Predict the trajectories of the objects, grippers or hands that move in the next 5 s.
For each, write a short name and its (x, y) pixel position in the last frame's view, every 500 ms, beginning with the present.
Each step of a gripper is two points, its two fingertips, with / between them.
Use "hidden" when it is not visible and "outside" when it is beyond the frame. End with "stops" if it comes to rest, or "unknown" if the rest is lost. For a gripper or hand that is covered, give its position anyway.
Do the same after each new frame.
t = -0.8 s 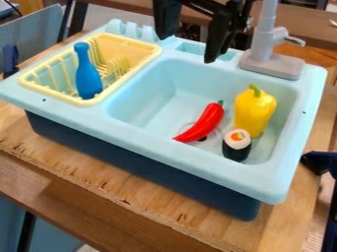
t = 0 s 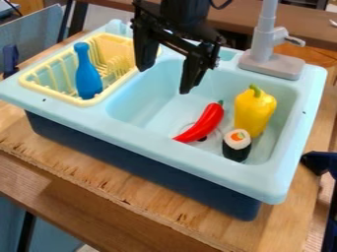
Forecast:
red chili pepper: (204, 124) (204, 124) (204, 124) (204, 124) (203, 124) (201, 122) (196, 117) (191, 100) (171, 91) (161, 97) (156, 106)
black robot gripper: (143, 70)/(184, 93) (159, 82)/(196, 102) (174, 94)/(209, 111) (190, 108)/(225, 123) (173, 124)/(209, 140) (163, 130)/(192, 144) (171, 128)/(192, 137) (178, 113)/(194, 120) (159, 105)/(176, 113) (150, 110)/(167, 118) (145, 118)/(162, 125)

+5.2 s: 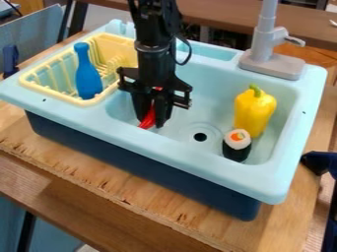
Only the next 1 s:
red chili pepper: (153, 109) (158, 109) (161, 110)
black robot gripper: (143, 121)/(159, 128) (143, 118)/(164, 124) (139, 116)/(175, 128)

